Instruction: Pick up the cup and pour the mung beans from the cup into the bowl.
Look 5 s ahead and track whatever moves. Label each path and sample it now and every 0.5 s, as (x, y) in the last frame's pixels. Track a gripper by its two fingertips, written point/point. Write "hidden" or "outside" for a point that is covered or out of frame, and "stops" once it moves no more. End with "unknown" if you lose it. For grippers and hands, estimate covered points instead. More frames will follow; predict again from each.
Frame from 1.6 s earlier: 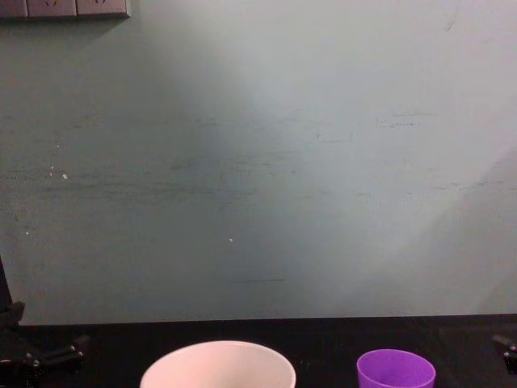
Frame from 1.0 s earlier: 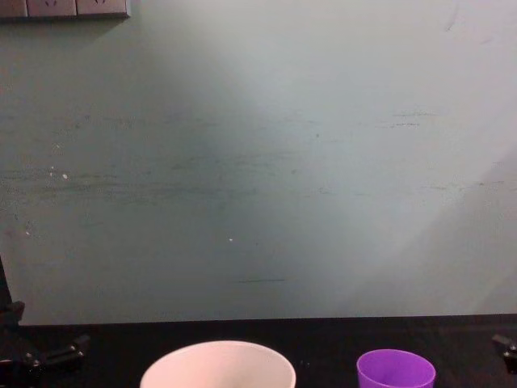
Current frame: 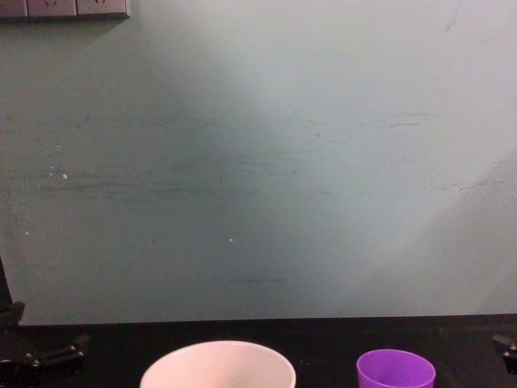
purple plastic cup: (395, 386) (395, 386) (395, 386) (395, 386) (395, 386) (395, 386) (395, 386) (392, 386) (392, 386) (395, 376) (394, 345)
robot's right gripper: (498, 344)/outside (498, 344)/outside (498, 344)/outside (498, 344)/outside outside outside outside outside/(420, 385) outside/(414, 374) outside/(403, 375) (362, 338)/(406, 316)

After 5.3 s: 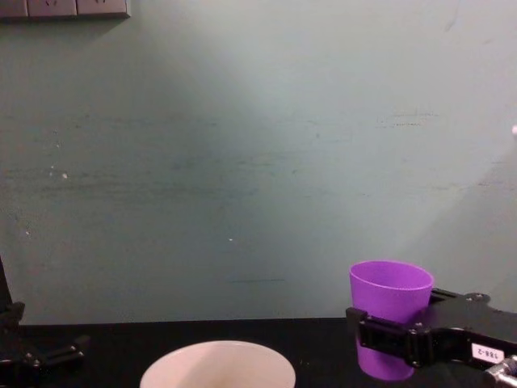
purple plastic cup: (389, 318) (388, 318) (388, 318) (387, 318) (387, 318) (387, 318) (387, 318) (387, 318) (387, 318) (387, 318) (380, 315)

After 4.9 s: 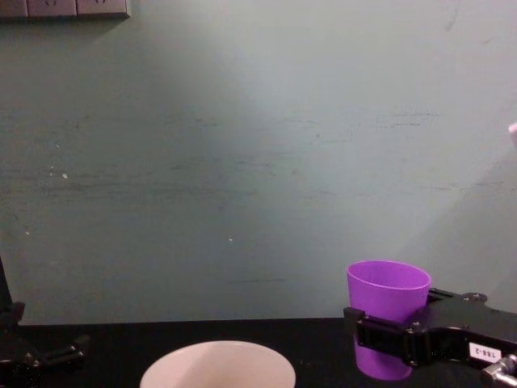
purple plastic cup: (387, 318) (351, 299) (306, 299) (272, 308) (260, 315) (255, 321) (249, 326) (246, 328) stops
mung beans: hidden hidden hidden hidden hidden (241, 352) (237, 352) (231, 355) (229, 356) (230, 359) (230, 361)
robot's right gripper: (350, 315)/(393, 295) (325, 311)/(366, 275) (280, 325)/(306, 268) (253, 347)/(264, 282) (254, 350)/(255, 286) (255, 350)/(248, 286) (250, 353)/(235, 292) (249, 356)/(230, 297) (250, 354)/(230, 295) (249, 354)/(228, 296) (248, 357)/(226, 299)

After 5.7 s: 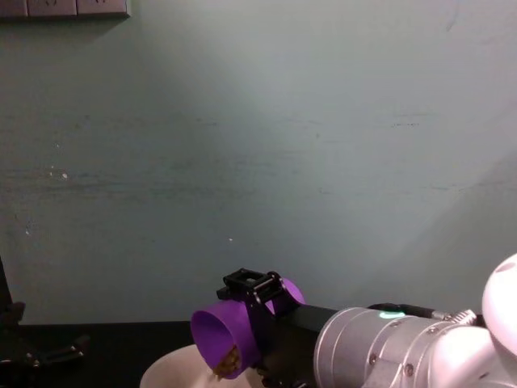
purple plastic cup: (243, 329) (243, 330) (244, 330) (243, 324) (244, 318) (269, 312) (310, 306) (347, 306) (365, 329) (375, 349) (372, 368)
robot's right gripper: (248, 356)/(224, 298) (248, 356)/(223, 299) (248, 356)/(222, 300) (250, 350)/(218, 298) (253, 341)/(216, 294) (254, 336)/(214, 292) (289, 327)/(283, 264) (330, 323)/(356, 266) (337, 345)/(375, 304) (340, 355)/(382, 326) (340, 377)/(382, 352)

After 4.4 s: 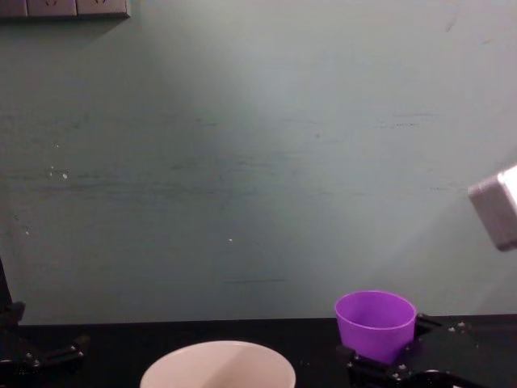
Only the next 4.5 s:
purple plastic cup: (375, 344) (373, 366) (369, 377) (369, 382) (368, 386) stops
robot's right gripper: (342, 352)/(384, 322) (339, 372)/(381, 347) (336, 386)/(378, 363) outside/(379, 362) (337, 339)/(400, 306) (426, 293)/(493, 273) (440, 356)/(505, 332) stops

